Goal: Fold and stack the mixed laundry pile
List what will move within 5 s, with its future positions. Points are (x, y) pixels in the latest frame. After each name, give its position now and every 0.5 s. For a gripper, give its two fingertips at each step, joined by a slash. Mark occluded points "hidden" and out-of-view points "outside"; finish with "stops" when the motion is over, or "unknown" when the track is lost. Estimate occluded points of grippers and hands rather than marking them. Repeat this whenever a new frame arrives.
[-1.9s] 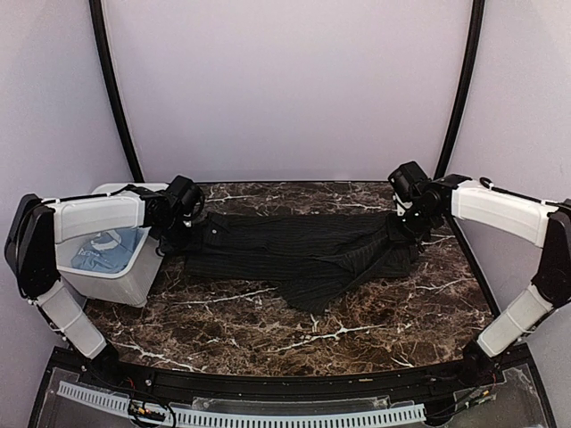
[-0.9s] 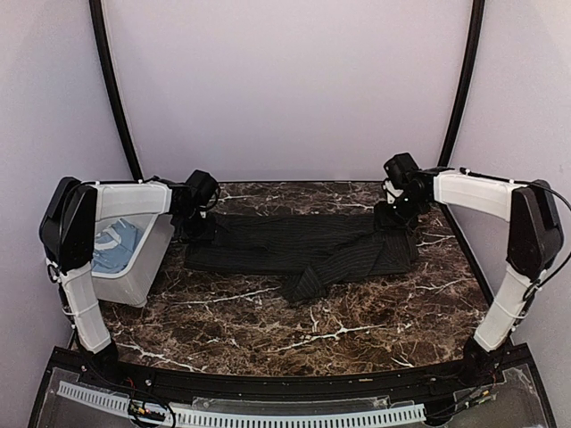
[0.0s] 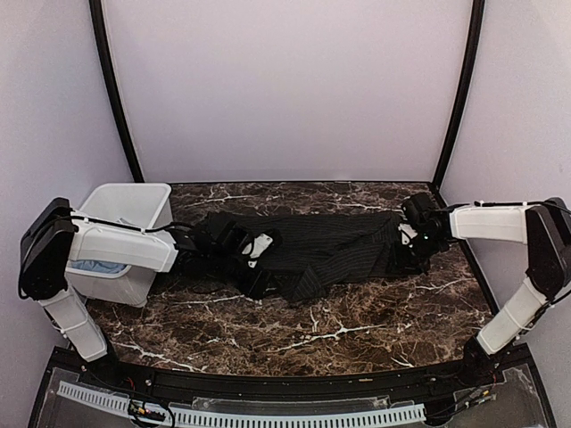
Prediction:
left gripper: (270, 289)/(260, 297) (303, 303)/(295, 309) (315, 285)/(311, 290) (316, 208)/(313, 211) (260, 226)/(254, 229) (222, 246)/(213, 247) (207, 257)/(198, 257) (203, 279)/(195, 279) (243, 265)/(235, 267) (271, 270)/(264, 273) (275, 293)/(267, 297)
right gripper: (393, 266)/(401, 269) (394, 260)/(402, 265) (394, 259)/(402, 264) (394, 257)/(402, 262) (396, 257)/(404, 262) (400, 258)/(408, 263) (402, 258)/(410, 262) (401, 256)/(409, 262) (394, 253)/(403, 258) (386, 260)/(394, 264) (393, 270)/(401, 274)

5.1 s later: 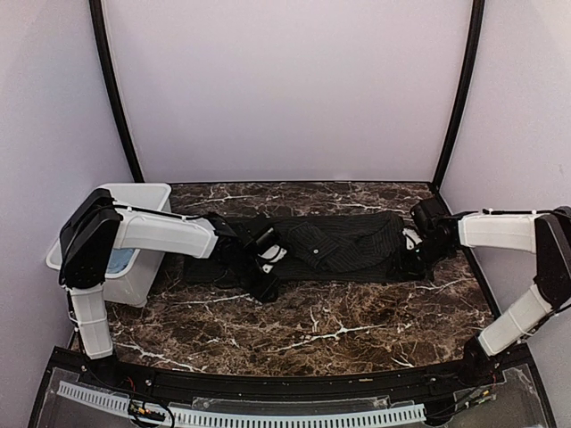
left gripper: (276, 297)/(268, 301) (323, 229)/(315, 236) (328, 253)/(321, 257) (317, 240)/(313, 244) (303, 232)/(300, 235) (291, 234)/(288, 237) (287, 231)/(284, 234) (278, 221)/(276, 225) (255, 205)/(251, 209) (237, 209)/(232, 218) (233, 211)/(224, 237)
right gripper: (397, 271)/(405, 276) (389, 238)/(396, 245) (381, 239)/(388, 245) (372, 229)/(378, 236) (347, 220)/(353, 227) (319, 227)/(325, 235) (301, 224)/(306, 232) (292, 224)/(296, 229) (292, 211)/(295, 216) (273, 215)/(276, 219) (259, 230)/(264, 234)

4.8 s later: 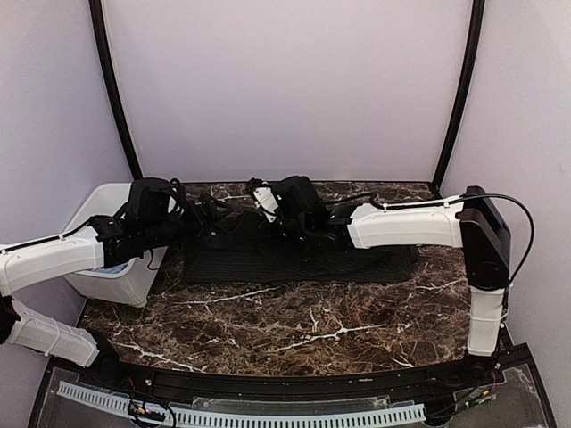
left gripper: (232, 209)/(225, 230) (235, 217)/(223, 250) (235, 223)/(229, 241) (246, 192)/(242, 205) (257, 161)/(255, 169) (267, 138)/(266, 144) (278, 124)/(276, 129) (282, 117)/(280, 122) (279, 116)/(277, 121) (272, 151)/(270, 156) (240, 194)/(238, 198)
right gripper: (260, 228)/(265, 233) (257, 233)/(261, 237) (243, 242)/(248, 248) (280, 232)/(285, 239) (317, 221)/(322, 230) (338, 225)/(343, 234) (340, 238)/(345, 246) (333, 244)/(339, 251) (324, 244)/(329, 251) (324, 230)/(329, 239) (350, 226)/(355, 235)

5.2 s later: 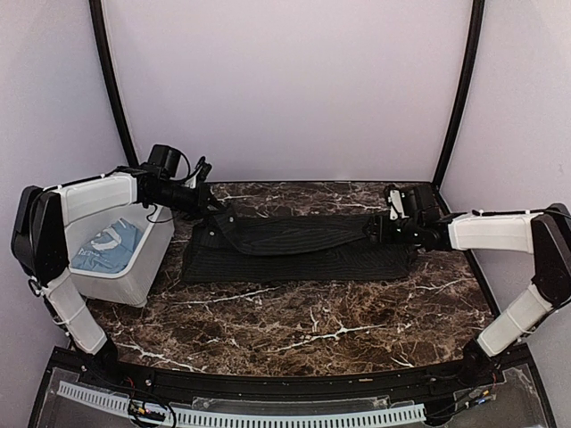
dark pinstriped shirt: (297, 248) (297, 249) (297, 249) (297, 249) (297, 250) (305, 264) (317, 286) (316, 286) (312, 288) stops
left gripper: (225, 207)/(222, 211) (216, 230)/(212, 234) (210, 239)/(203, 244) (219, 248)/(211, 252) (232, 258)/(224, 261) (259, 260)/(251, 264) (296, 257)/(289, 262) (281, 283)/(272, 287) (267, 319)/(258, 323) (291, 278)/(283, 285) (289, 263)/(282, 270)
right gripper: (363, 228)/(368, 236) (361, 237)/(367, 244) (363, 254)/(370, 260) (370, 255)/(377, 260) (377, 251)/(385, 256) (382, 243)/(390, 248) (385, 237)/(393, 243) (373, 248)/(381, 252) (346, 220)/(353, 225) (348, 198)/(354, 205) (362, 211)/(369, 216)

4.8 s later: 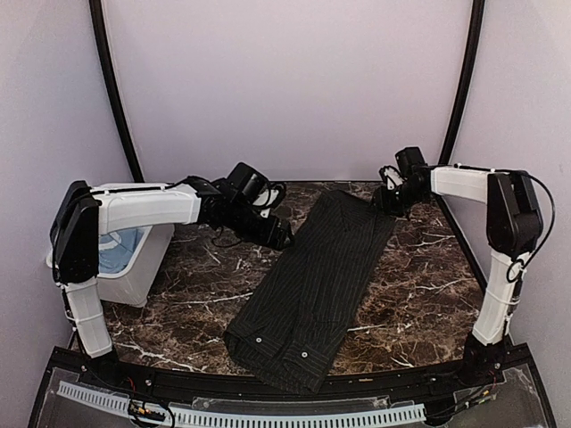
left gripper: (294, 239)/(287, 247) (283, 292)/(275, 297) (278, 256)/(271, 263) (285, 225)/(280, 232) (288, 220)/(284, 227) (288, 220)/(284, 227) (287, 221)/(283, 228) (287, 217)/(282, 224) (286, 211)/(281, 218) stops
right gripper: (371, 204)/(377, 210) (352, 219)/(360, 224) (342, 200)/(349, 208) (350, 196)/(357, 204) (349, 211)/(356, 216) (345, 212)/(352, 217) (343, 211)/(350, 216) (345, 209)/(352, 215) (348, 207)/(355, 213) (352, 204)/(358, 210) (348, 207)/(355, 213)

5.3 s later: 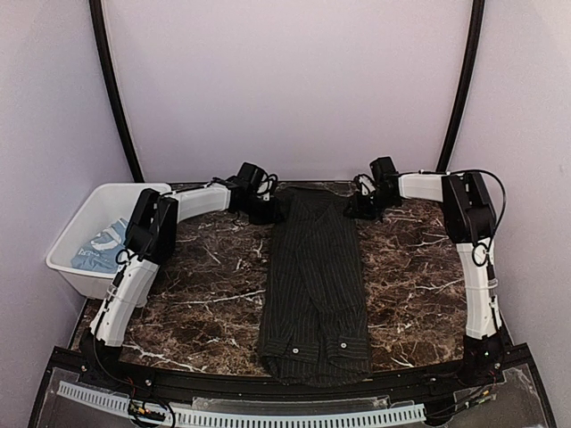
dark pinstriped shirt: (315, 290) (308, 284) (301, 278) stops
left gripper: (284, 216)/(277, 222) (267, 193)/(262, 198) (249, 168)/(246, 172) (246, 232)/(243, 237) (252, 319)/(246, 325) (258, 334)/(253, 339) (254, 342)/(249, 346) (254, 343)/(250, 348) (257, 341)/(253, 346) (256, 340)/(252, 344) (257, 333)/(254, 336)
right gripper: (344, 211)/(352, 217) (356, 179)/(361, 184) (368, 144)/(371, 148) (365, 211)/(368, 216) (354, 300)/(359, 305) (348, 327)/(353, 333) (347, 338)/(352, 343) (347, 343)/(352, 348) (346, 343)/(352, 348) (346, 338)/(351, 343) (347, 328)/(351, 333)

